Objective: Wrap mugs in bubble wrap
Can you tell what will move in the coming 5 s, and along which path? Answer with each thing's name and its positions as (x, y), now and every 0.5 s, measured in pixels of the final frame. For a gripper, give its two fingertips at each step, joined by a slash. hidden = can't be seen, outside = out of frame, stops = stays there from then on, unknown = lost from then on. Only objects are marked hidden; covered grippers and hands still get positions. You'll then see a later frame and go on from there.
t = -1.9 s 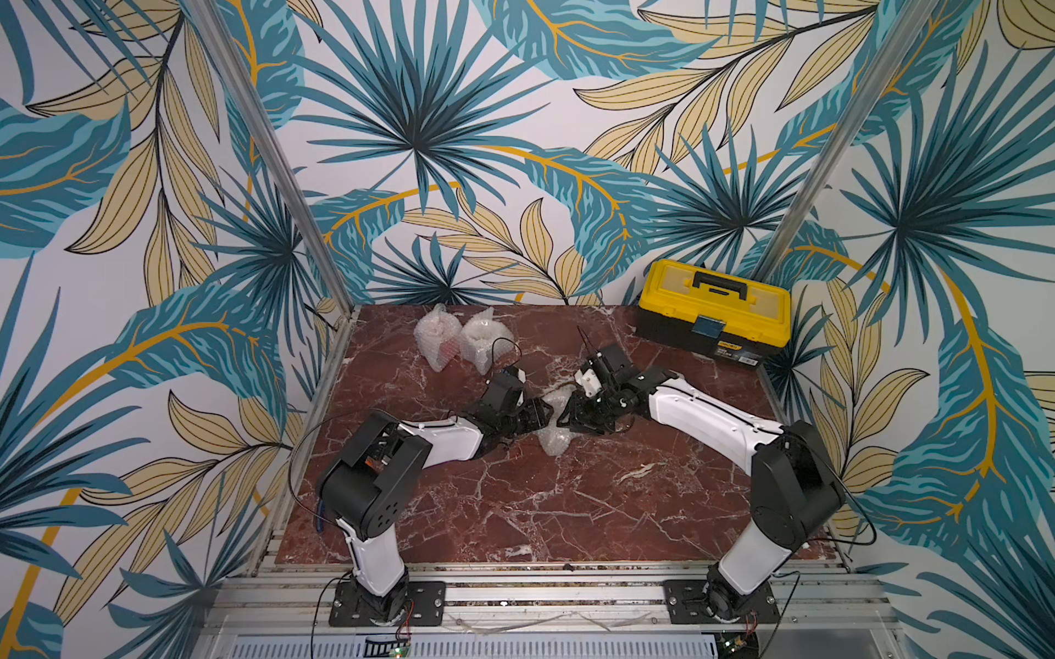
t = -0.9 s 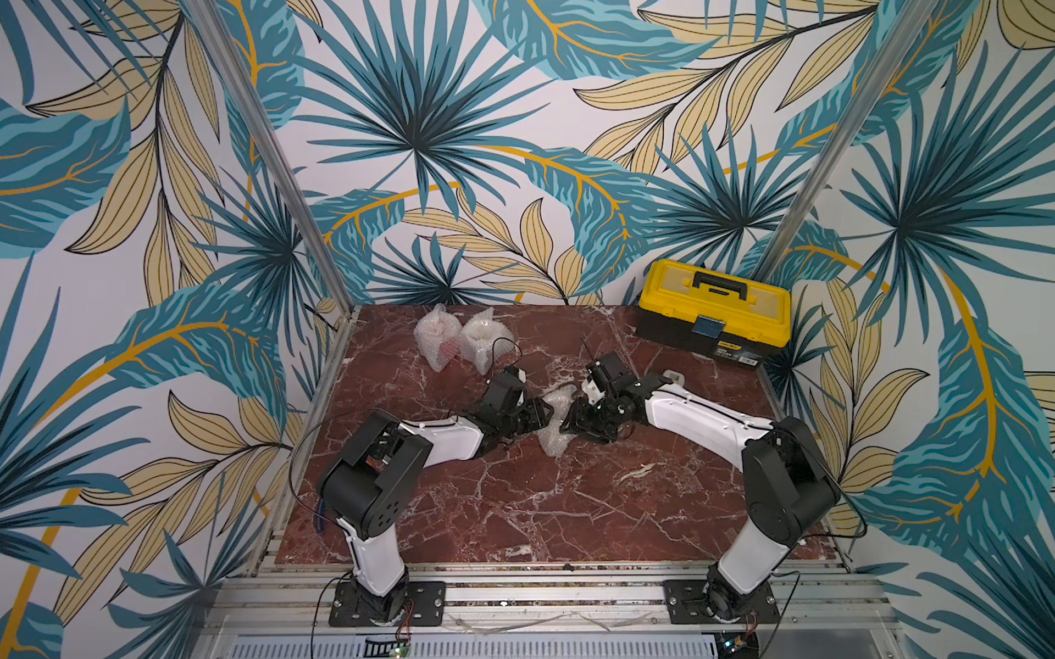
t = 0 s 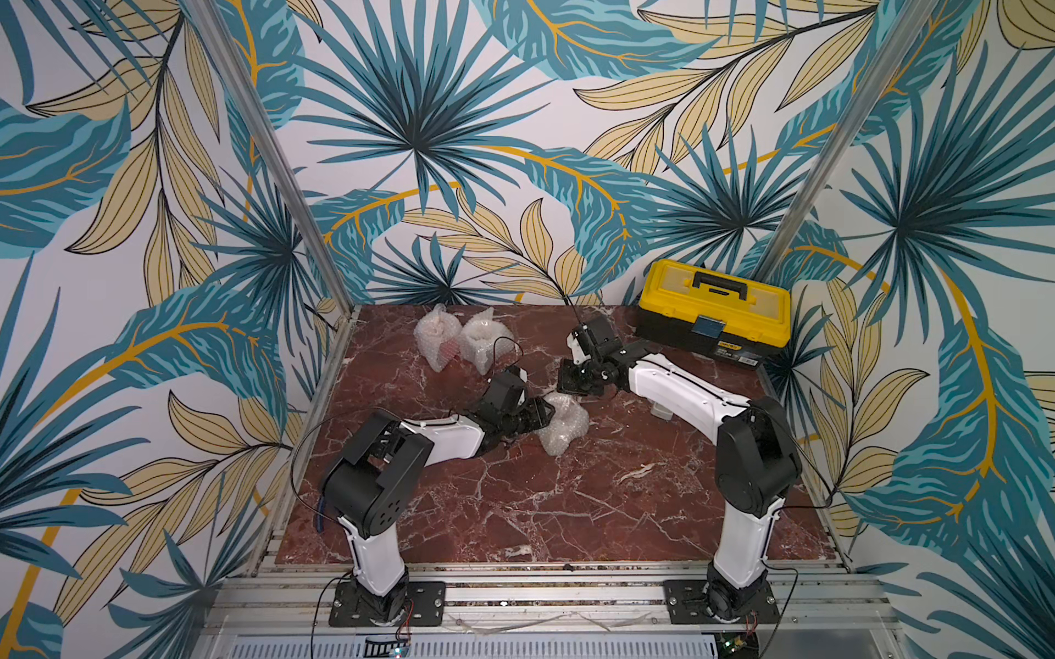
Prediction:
robot's right gripper: (558, 385)/(559, 386) (553, 389)/(554, 389) (550, 382)/(550, 382) (547, 386)/(548, 387) (572, 373)/(573, 373) (564, 411)/(565, 411) (559, 421)/(560, 422) (565, 421)/(566, 422) (565, 438)/(566, 438) (566, 448)/(567, 449) (586, 427)/(587, 427)

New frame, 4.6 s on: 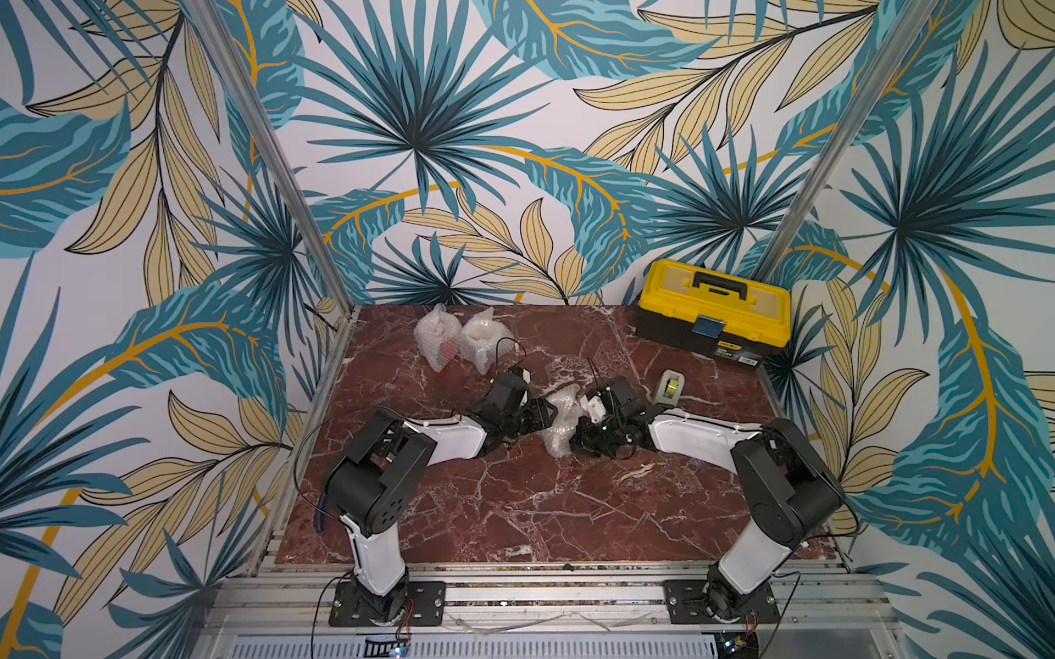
bubble-wrapped mug: (562, 423) (562, 423) (562, 423) (562, 421) (559, 421) (557, 413) (553, 408) (544, 385) (531, 357) (526, 346) (526, 346)
robot's left gripper: (541, 419)/(557, 414) (541, 419)/(557, 414) (541, 419)/(557, 414) (539, 416)/(555, 411) (519, 415)/(547, 407) (544, 458)/(579, 460) (542, 443)/(565, 443) (532, 403)/(543, 402) (517, 372)/(543, 371) (449, 362)/(494, 358) (386, 415)/(431, 410)
robot's right gripper: (566, 447)/(567, 447) (582, 423)/(583, 423) (558, 443)/(559, 443) (558, 443)/(558, 443) (588, 408)/(589, 409) (619, 410)/(627, 411) (621, 416)/(629, 418) (622, 418)/(630, 419) (627, 420)/(640, 422) (657, 392)/(701, 399) (677, 394)/(719, 401)

